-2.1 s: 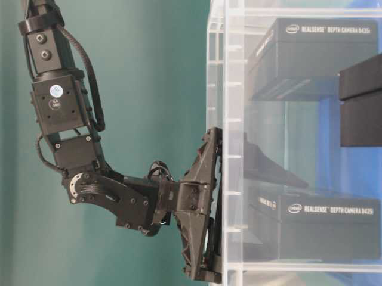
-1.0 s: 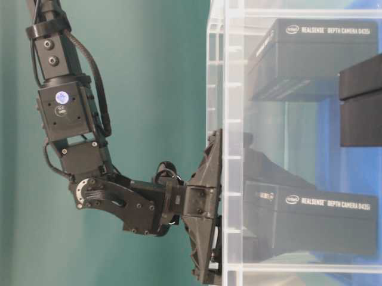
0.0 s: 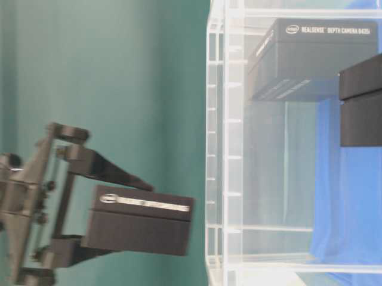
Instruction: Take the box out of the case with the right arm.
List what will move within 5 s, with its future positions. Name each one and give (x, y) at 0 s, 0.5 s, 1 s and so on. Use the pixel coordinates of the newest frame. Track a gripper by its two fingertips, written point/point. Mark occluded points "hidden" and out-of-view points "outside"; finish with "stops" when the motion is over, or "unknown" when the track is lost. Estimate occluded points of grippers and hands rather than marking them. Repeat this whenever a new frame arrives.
black RealSense camera box: (139, 220) (121, 217) (103, 213) (98, 212) (97, 212) (96, 211) (95, 211) (93, 211) (76, 228) (92, 244) (136, 258)
robot's right gripper: (133, 241)/(144, 189) (96, 236)/(108, 182) (96, 236)/(108, 182) (96, 236)/(108, 182) (96, 235)/(109, 182) (96, 236)/(108, 182) (96, 236)/(108, 182) (96, 236)/(109, 183) (89, 248)/(104, 189) (49, 274)/(73, 184) (29, 273)/(57, 168)

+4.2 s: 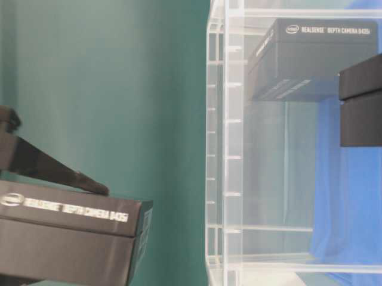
black RealSense camera box: (67, 237) (110, 250) (154, 263) (211, 273) (319, 266) (381, 265) (381, 273) (381, 280) stops
robot's right gripper: (77, 259)/(94, 190) (27, 281)/(57, 175) (52, 278)/(77, 173) outside/(215, 206) outside/(348, 211) outside outside outside outside/(326, 204) (222, 277)/(248, 167) (221, 128)/(233, 13)

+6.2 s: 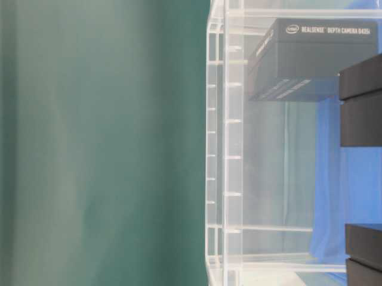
robot's right gripper: outside outside outside outside (166, 60)/outside (165, 99)/(179, 37) (168, 94)/(180, 32) (171, 98)/(184, 30) stops

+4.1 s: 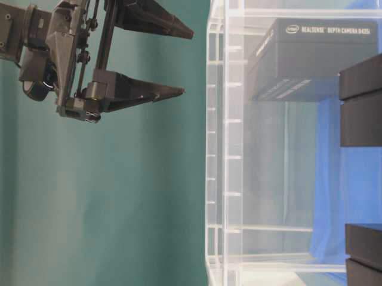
black RealSense camera box: (313, 61) (313, 61) (313, 61) (313, 61) (313, 61) (313, 61) (313, 61) (313, 61) (274, 61) (222, 61) (169, 63)
robot's right gripper: (173, 99)/(185, 31) (173, 99)/(185, 31) (174, 99)/(186, 31) (193, 103)/(202, 34) (223, 105)/(229, 36) (261, 107)/(267, 38) (268, 108)/(274, 41) (269, 98)/(274, 49) (259, 97)/(263, 48) (164, 90)/(167, 42) (104, 94)/(109, 45)

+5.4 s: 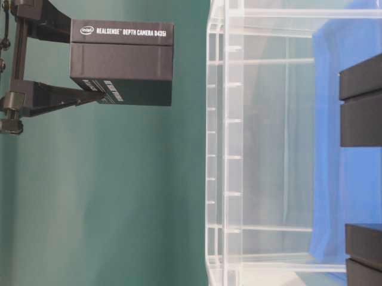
black RealSense camera box: (124, 64) (124, 64) (124, 64) (123, 60) (121, 52) (113, 23) (107, 0) (109, 0) (152, 0) (299, 0) (376, 0)
robot's right gripper: (95, 93)/(100, 44) (96, 93)/(101, 44) (96, 94)/(100, 44) (95, 93)/(100, 44) (89, 87)/(94, 33) (70, 52)/outside outside outside outside outside outside

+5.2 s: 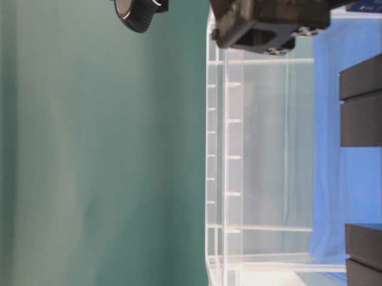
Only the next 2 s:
robot's right gripper: outside outside (163, 5)/outside outside outside

